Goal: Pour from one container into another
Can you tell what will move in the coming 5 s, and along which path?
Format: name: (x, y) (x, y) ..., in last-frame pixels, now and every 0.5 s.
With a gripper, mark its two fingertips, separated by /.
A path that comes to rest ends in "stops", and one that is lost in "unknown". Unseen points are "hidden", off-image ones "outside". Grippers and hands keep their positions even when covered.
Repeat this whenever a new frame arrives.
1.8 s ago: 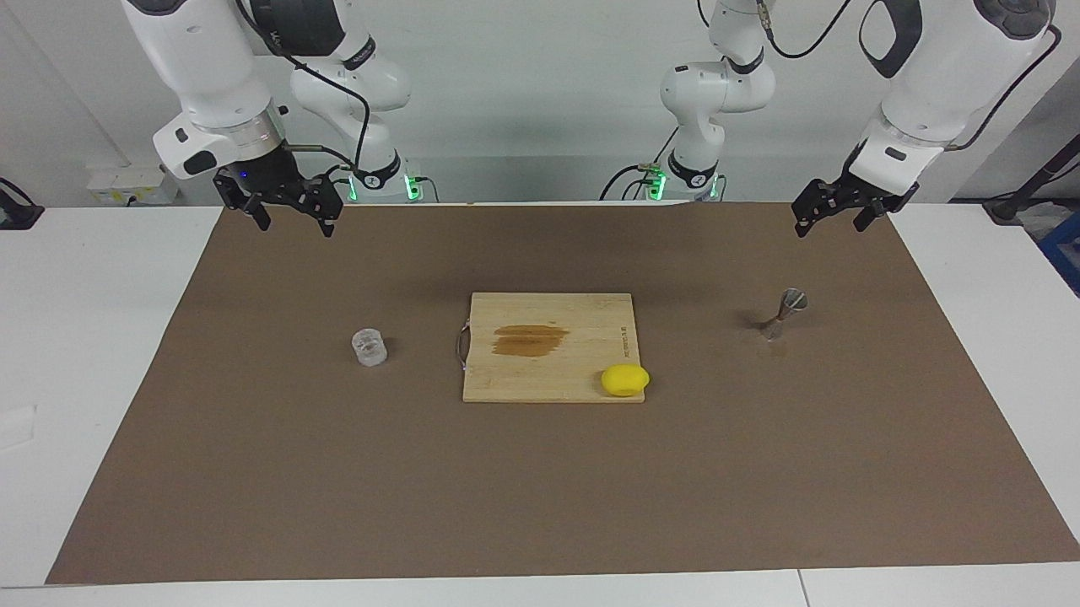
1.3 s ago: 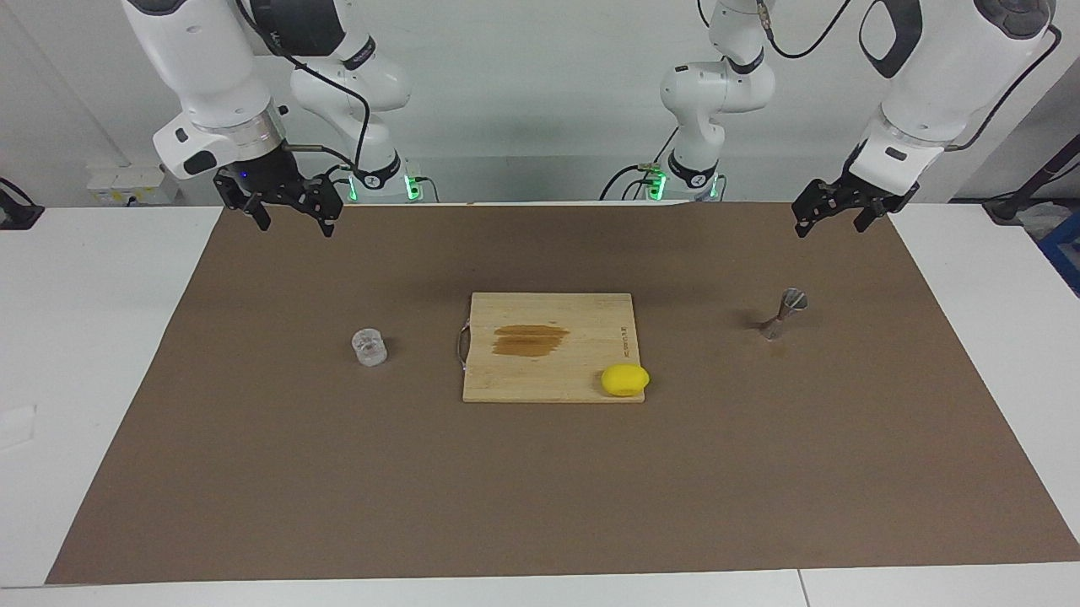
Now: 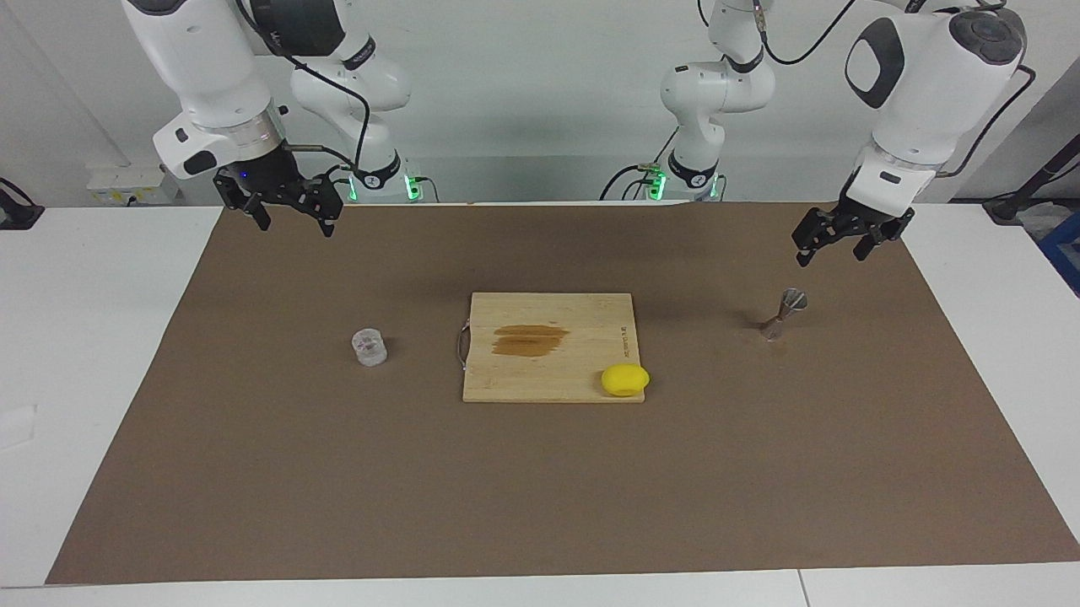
robot's left gripper: (806, 261)/(858, 255) (811, 267)/(861, 260) (798, 234)/(849, 227) (785, 208)/(835, 206) (790, 217)/(834, 227) (809, 252)/(844, 279) (826, 280)/(849, 319) (823, 261)/(836, 307) (794, 274)/(804, 319) (785, 276)/(798, 319) (783, 276)/(800, 313)

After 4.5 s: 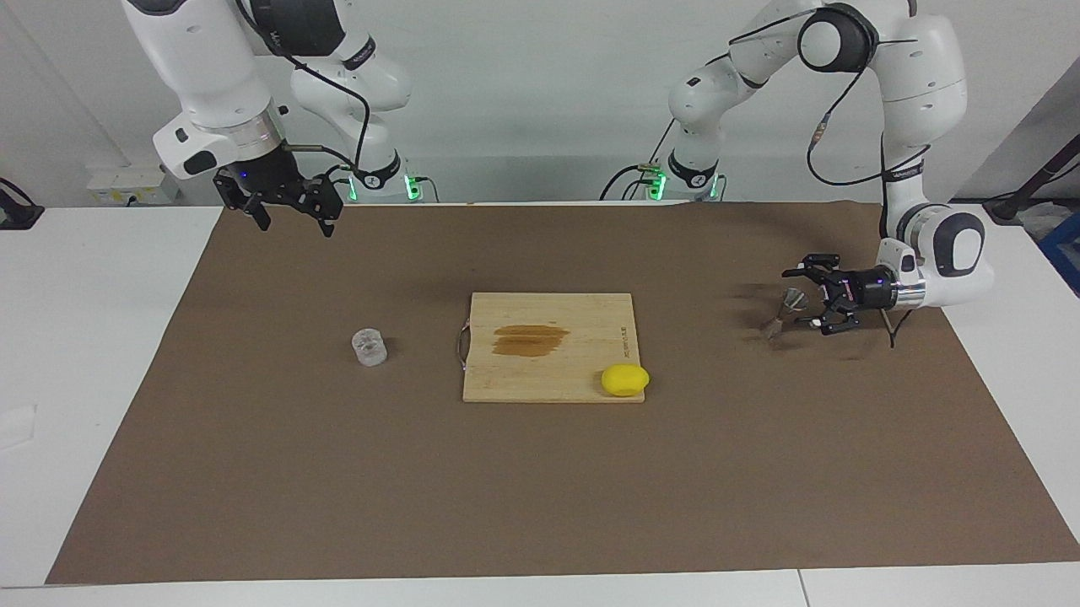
metal jigger: (783, 314) (783, 314) (783, 314) (783, 314) (783, 314) (784, 315) (786, 317) (770, 313) (706, 311) (653, 309) (616, 304)
robot's left gripper: (785, 276)/(798, 319) (782, 276)/(799, 313) (776, 276)/(793, 313) (783, 284)/(805, 321) (785, 288)/(806, 322) (787, 297)/(800, 317) (790, 299)/(802, 319) (779, 293)/(790, 313) (711, 291)/(716, 312) (658, 291)/(660, 313) (622, 284)/(622, 307)

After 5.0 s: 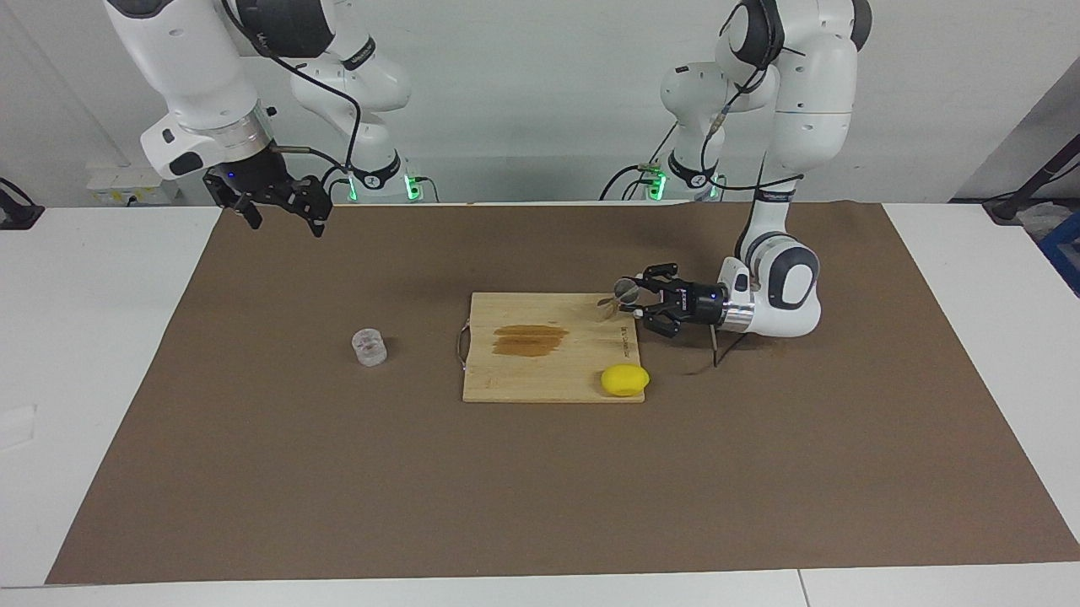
metal jigger: (616, 303) (576, 309) (541, 317) (529, 325) stops
small clear cup: (370, 347) (370, 347) (370, 347) (370, 347) (370, 347) (370, 347) (370, 347) (371, 346) (376, 342) (420, 331) (465, 322)
robot's left gripper: (622, 284)/(622, 307) (581, 288)/(582, 311) (542, 298)/(545, 319) (527, 305)/(531, 325) (522, 309)/(526, 329) (527, 304)/(537, 341) (570, 305)/(583, 341) (636, 290)/(647, 325) (712, 267)/(715, 299) (778, 255)/(772, 287) (824, 255)/(813, 287)
robot's right gripper: (260, 224)/(318, 232) (267, 227)/(307, 251) (303, 257)/(308, 295) (322, 299)/(316, 343) (336, 324)/(329, 369) (351, 332)/(349, 373) (365, 332)/(363, 372) (376, 333)/(375, 366) (381, 339)/(380, 359) (427, 327)/(426, 349) (475, 323)/(472, 346)

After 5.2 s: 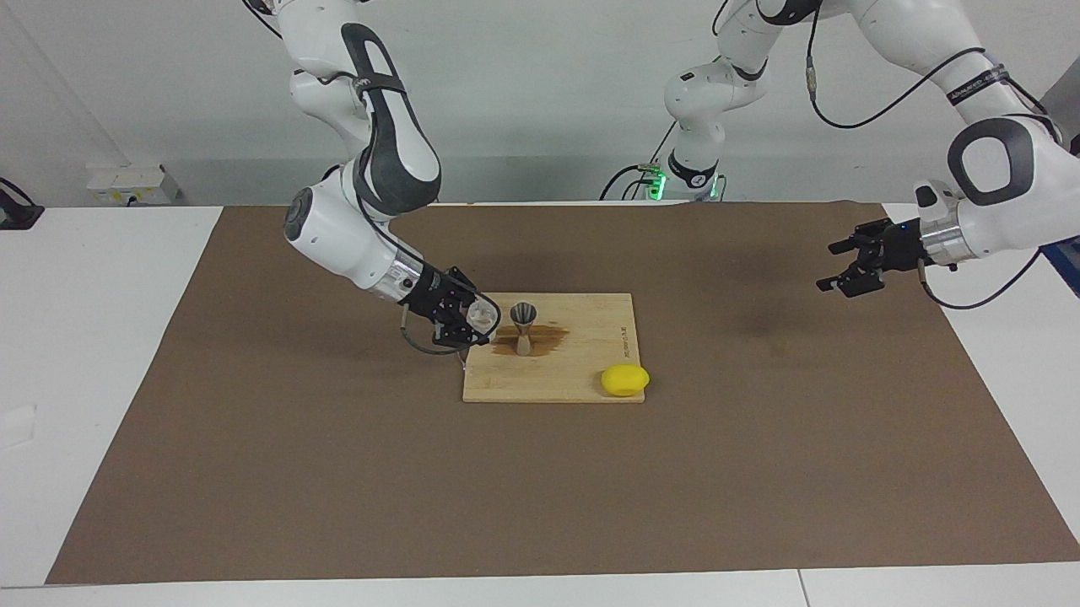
small clear cup: (481, 319) (497, 314) (498, 316) (497, 317) (496, 318) (498, 317) (499, 316) (498, 316) (479, 318) (426, 330) (383, 341)
robot's left gripper: (832, 252)/(822, 285) (839, 226)/(839, 267) (834, 198)/(855, 244) (834, 191)/(877, 231) (833, 195)/(889, 218) (832, 200)/(887, 208) (829, 200)/(883, 207) (834, 200)/(887, 205) (846, 204)/(902, 207) (846, 209)/(902, 211) (843, 216)/(898, 217)
robot's right gripper: (487, 318)/(486, 341) (496, 314)/(497, 336) (490, 318)/(494, 338) (494, 317)/(500, 337) (494, 317)/(503, 336) (492, 318)/(502, 336) (492, 317)/(502, 335) (495, 315)/(502, 334) (479, 320)/(484, 341) (423, 331)/(424, 353) (376, 342)/(375, 363)

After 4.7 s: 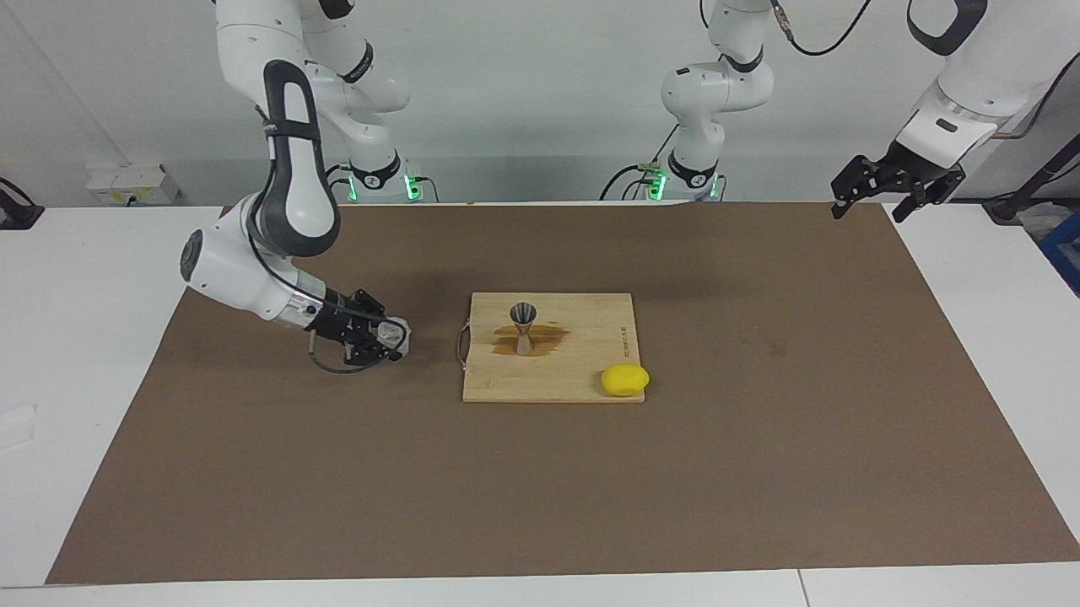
small clear cup: (393, 337) (374, 345) (359, 351) stops
robot's right gripper: (400, 334)/(400, 356) (369, 345)/(368, 366) (365, 337)/(364, 372) (334, 322)/(334, 359) (319, 297)/(344, 324) (320, 279)/(366, 293) (280, 245)/(333, 257) (259, 234)/(316, 241) stops

